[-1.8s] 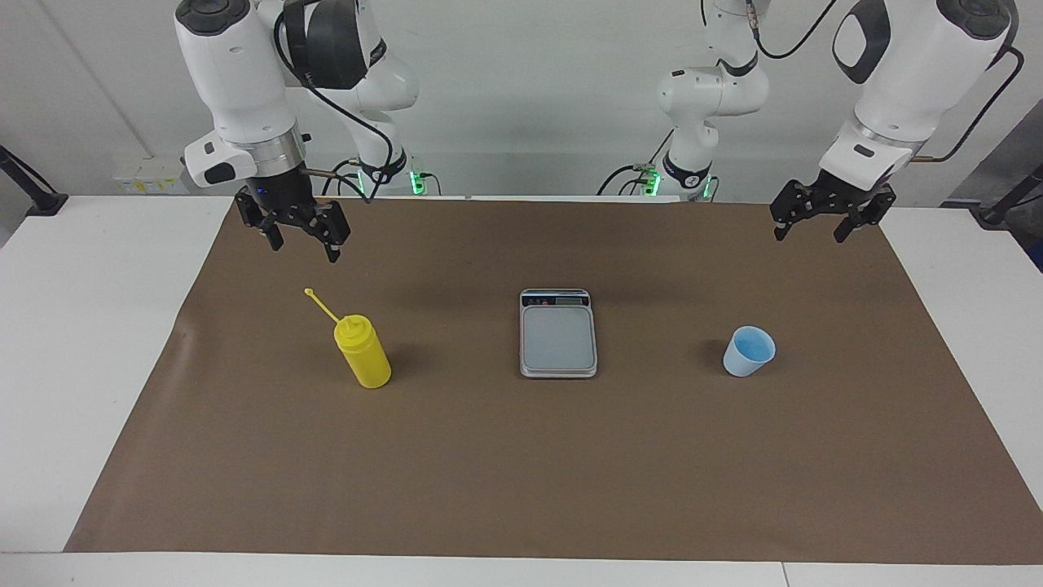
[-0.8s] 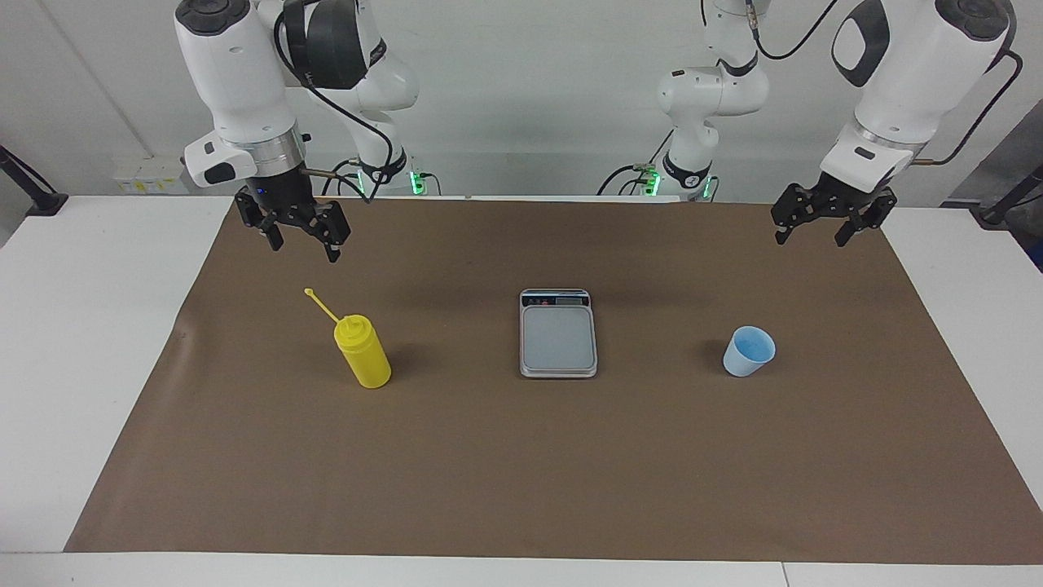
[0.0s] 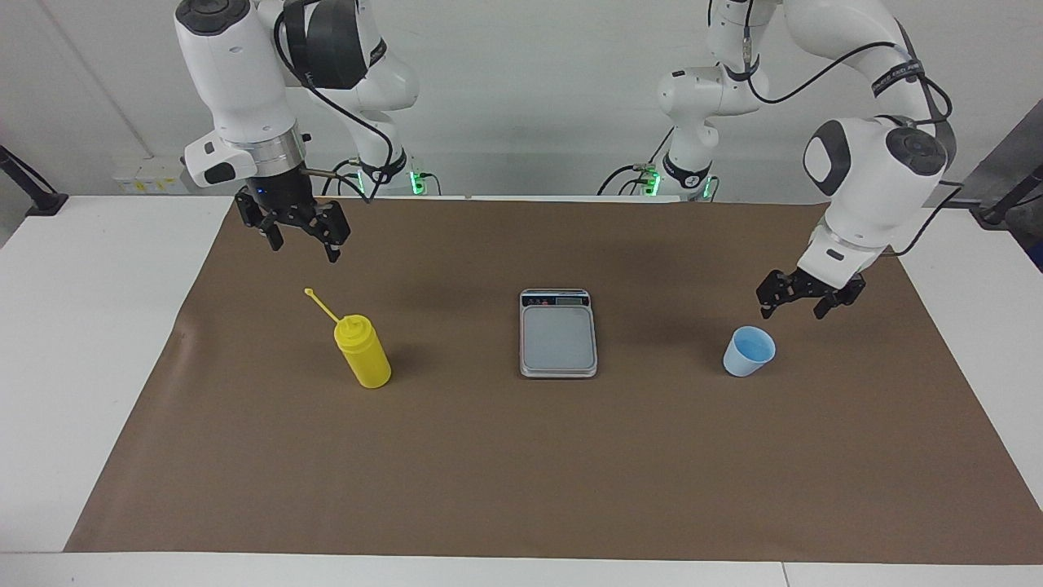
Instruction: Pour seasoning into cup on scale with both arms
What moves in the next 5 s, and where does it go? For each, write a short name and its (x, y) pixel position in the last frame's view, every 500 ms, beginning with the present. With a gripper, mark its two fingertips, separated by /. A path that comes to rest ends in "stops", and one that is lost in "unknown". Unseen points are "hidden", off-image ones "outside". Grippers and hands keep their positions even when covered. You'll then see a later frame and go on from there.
blue plastic cup: (748, 351) (748, 351) (748, 351) (750, 351) (760, 346) (722, 327) (643, 320) (574, 323) (565, 331) stops
robot's left gripper: (768, 317)/(817, 317) (762, 339)/(806, 335) (749, 348)/(790, 340) (753, 353)/(771, 349) (776, 349)/(777, 349) (759, 324)/(760, 324) (643, 314)/(644, 314) (591, 323)/(592, 323) (579, 330)/(581, 330) (578, 335)/(579, 334) (569, 337)/(592, 333)

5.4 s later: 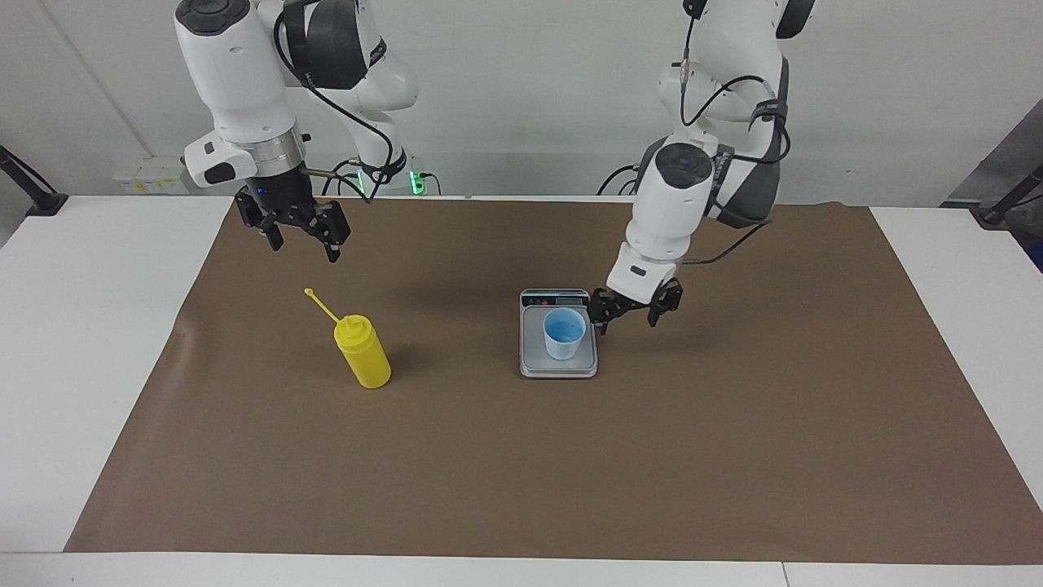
robot's left gripper: (604, 331)/(650, 324) (689, 308)/(739, 304) (767, 277)/(821, 278) (782, 258)/(837, 258) (789, 250)/(845, 250) (799, 242)/(855, 243) (795, 238)/(850, 239) stops
robot's right gripper: (280, 246)/(332, 257) (280, 246)/(332, 257) (280, 246)/(332, 257) (263, 246)/(314, 259) (232, 260)/(276, 278) (244, 283)/(259, 313) (270, 310)/(267, 349) (296, 328)/(290, 369) (327, 324)/(323, 365) (354, 315)/(354, 355) (362, 315)/(361, 355)

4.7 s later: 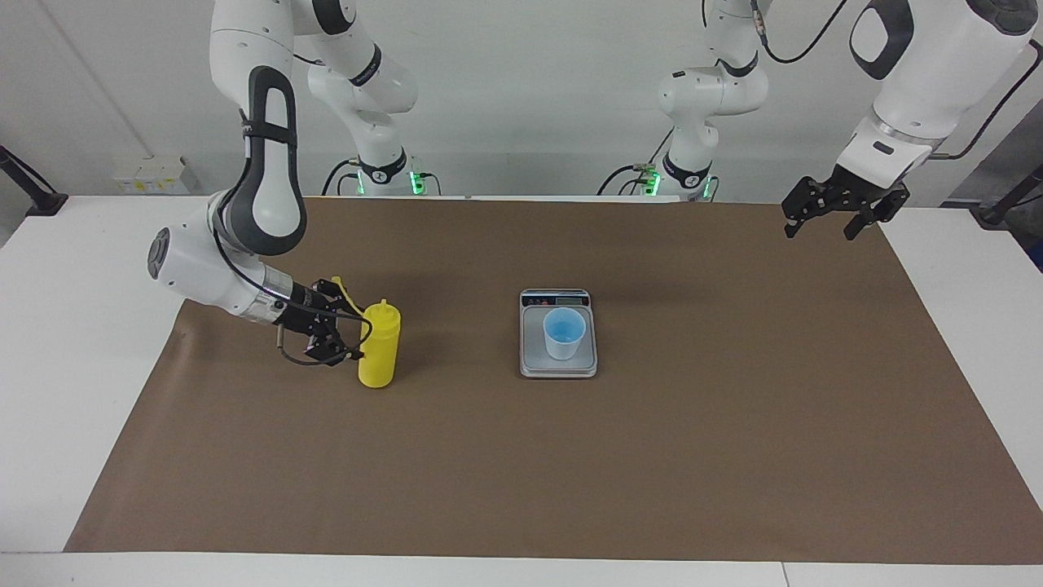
yellow squeeze bottle: (378, 344) (377, 345) (376, 345) (375, 343) (376, 339) (372, 334) (394, 330) (435, 329) (480, 334) (505, 339) (513, 342)
robot's right gripper: (361, 315)/(361, 355) (359, 320)/(357, 359) (357, 326)/(356, 364) (374, 327)/(376, 364) (376, 328)/(377, 361) (371, 328)/(370, 354) (389, 324)/(384, 347) (439, 321)/(434, 344) (480, 330)/(476, 352) (503, 338)/(502, 356) (508, 340)/(511, 355)

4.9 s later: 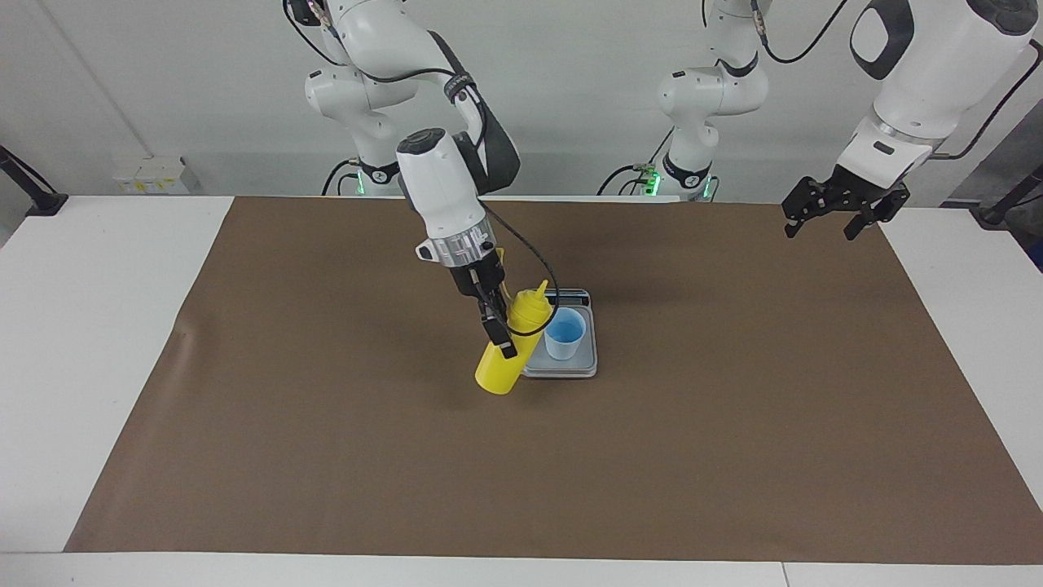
yellow squeeze bottle: (513, 341) (513, 347) (516, 360) (527, 376) (549, 389) (558, 391) (552, 395) (554, 395) (558, 393) (549, 390) (533, 385)
robot's right gripper: (508, 340)/(511, 356) (506, 347)/(516, 360) (503, 357)/(518, 367) (516, 378)/(534, 386) (535, 394)/(555, 399) (547, 395)/(569, 396) (538, 404)/(561, 403) (543, 402)/(567, 401) (547, 400)/(570, 399) (544, 403)/(566, 403) (521, 393)/(541, 396)

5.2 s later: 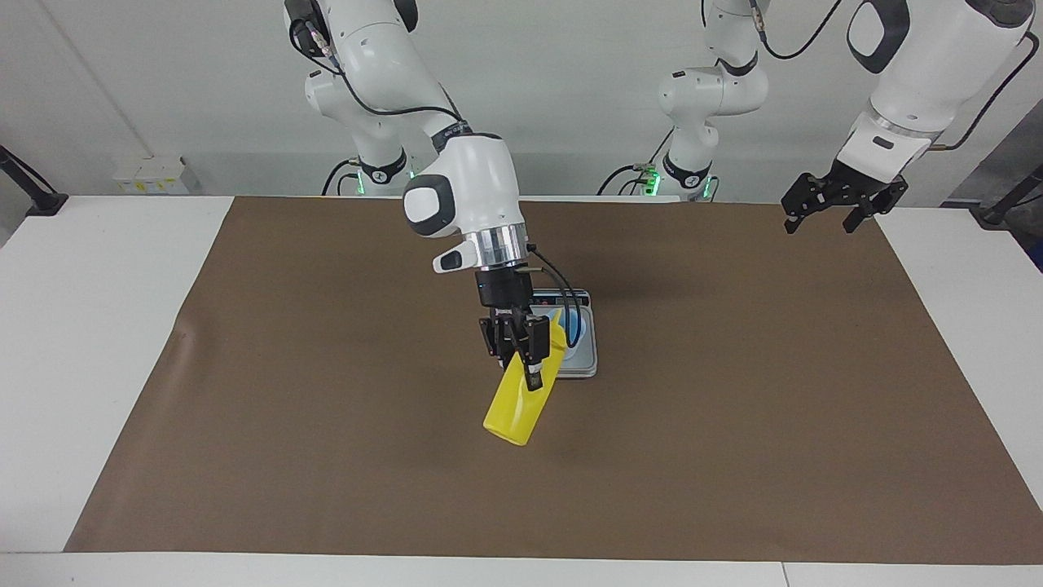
yellow squeeze bottle: (526, 383) (517, 376) (512, 370) (498, 360) (458, 335) (402, 308) (353, 309) (343, 324) (346, 341) (347, 364) (346, 370)
robot's right gripper: (515, 384)/(534, 388) (507, 382)/(522, 387) (506, 373)/(518, 381) (490, 362)/(501, 373) (452, 336)/(463, 349) (403, 303)/(404, 323) (352, 302)/(344, 325) (352, 315)/(345, 338) (355, 334)/(346, 357) (353, 349)/(336, 378) (349, 344)/(328, 379)

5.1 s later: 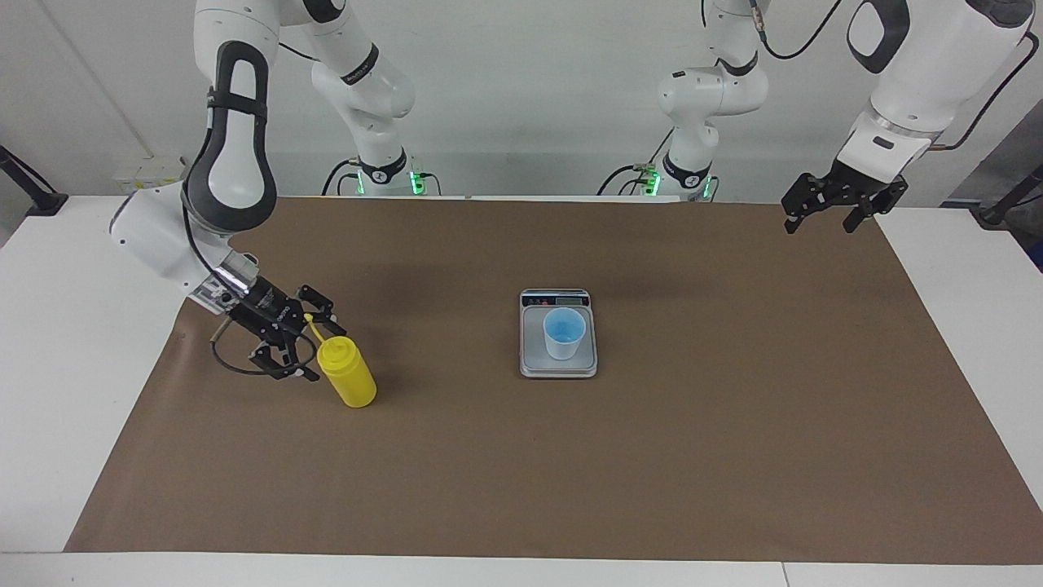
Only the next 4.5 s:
robot's right gripper: (341, 337)/(318, 377) (311, 312)/(299, 350) (330, 294)/(356, 318) (324, 279)/(371, 291) (302, 259)/(357, 268) (302, 249)/(359, 253) (302, 251)/(359, 252) (301, 252)/(359, 252) (290, 253)/(348, 253) (282, 253)/(340, 254)

